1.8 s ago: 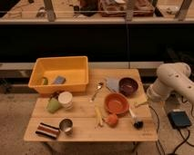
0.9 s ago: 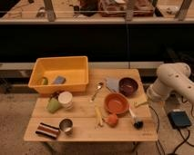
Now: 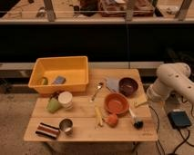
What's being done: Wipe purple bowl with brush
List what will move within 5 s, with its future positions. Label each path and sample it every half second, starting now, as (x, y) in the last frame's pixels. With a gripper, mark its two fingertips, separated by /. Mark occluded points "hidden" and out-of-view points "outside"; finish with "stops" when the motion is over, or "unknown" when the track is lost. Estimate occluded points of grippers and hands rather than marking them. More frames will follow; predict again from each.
white dish brush with black bristles: (135, 117) (135, 117) (135, 117) (135, 117) (135, 117) (135, 117) (135, 117) (135, 117) (134, 117) (135, 114) (145, 109)
purple bowl: (128, 87) (128, 87) (128, 87) (128, 87) (128, 87) (128, 87) (128, 87) (128, 87) (128, 87) (130, 86) (133, 86)
robot's right gripper: (157, 107)/(136, 107) (157, 107)/(136, 107) (156, 108)/(136, 111) (154, 109)/(136, 114) (148, 109)/(132, 117) (144, 113)/(128, 122) (142, 113)/(127, 122) (142, 112)/(127, 120) (138, 115)/(128, 121) (135, 118)/(131, 120) (149, 117)/(145, 117)

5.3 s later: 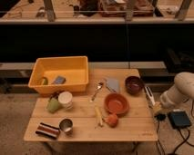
white dish brush with black bristles: (155, 105) (163, 91) (150, 82) (141, 75) (137, 71) (132, 67) (126, 67) (124, 70) (122, 73) (125, 73) (128, 72)
robot's right gripper: (158, 112)/(153, 113) (166, 101)/(161, 101) (151, 88)/(147, 88) (145, 86)/(141, 86) (145, 85)/(140, 86) (133, 77)/(129, 77) (126, 76)/(122, 75) (124, 78)/(120, 78) (122, 82)/(118, 82) (123, 81)/(119, 81) (125, 79)/(121, 78)

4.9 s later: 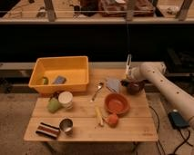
white dish brush with black bristles: (127, 72) (131, 71) (136, 70) (137, 71) (138, 71) (135, 74) (134, 75) (139, 72) (136, 70) (130, 71) (138, 72)
robot's right gripper: (125, 79)/(121, 79) (129, 79)/(125, 78) (134, 77)/(130, 76) (134, 78)/(131, 77) (136, 78)/(132, 77) (132, 81)/(128, 80) (132, 83)/(128, 83) (137, 80)/(133, 79) (135, 77)/(131, 76) (129, 78)/(125, 78) (136, 81)/(132, 81)

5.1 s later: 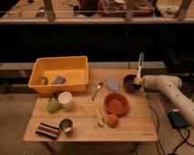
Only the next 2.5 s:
white dish brush with black bristles: (139, 73) (139, 71) (130, 71) (132, 70) (133, 69) (134, 68)
robot's right gripper: (138, 81)/(134, 81) (136, 79)/(132, 78) (129, 78)/(125, 78) (130, 80)/(127, 80) (136, 80)/(133, 80) (130, 75)/(127, 75)

